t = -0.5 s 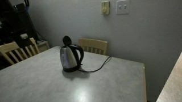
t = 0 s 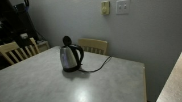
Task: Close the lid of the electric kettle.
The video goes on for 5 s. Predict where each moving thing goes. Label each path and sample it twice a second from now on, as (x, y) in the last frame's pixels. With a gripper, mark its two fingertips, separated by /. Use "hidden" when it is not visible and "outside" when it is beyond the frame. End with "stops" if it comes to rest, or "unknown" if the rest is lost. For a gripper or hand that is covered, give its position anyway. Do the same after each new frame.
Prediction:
gripper: (30, 43)/(24, 46) (37, 21)/(29, 29) (46, 10)/(33, 17) (53, 21)/(37, 25) (54, 22)/(39, 26) (57, 26)/(42, 28) (67, 30)/(55, 33) (75, 28)/(65, 32) (79, 29)/(69, 32) (81, 28)/(70, 30) (81, 28)/(70, 30)

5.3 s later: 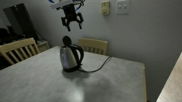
black kettle lid: (67, 41) (67, 41) (67, 41) (66, 41) (65, 43) (65, 44) (65, 45) stops
gripper: (81, 29)/(70, 31) (80, 34)/(72, 36) (75, 39)/(73, 40) (69, 41)/(69, 41) (66, 43)/(66, 43) (65, 43)/(65, 43) (65, 44)/(65, 44) (63, 46)/(63, 46) (63, 43)/(63, 43) (63, 34)/(63, 34) (65, 31)/(62, 31)

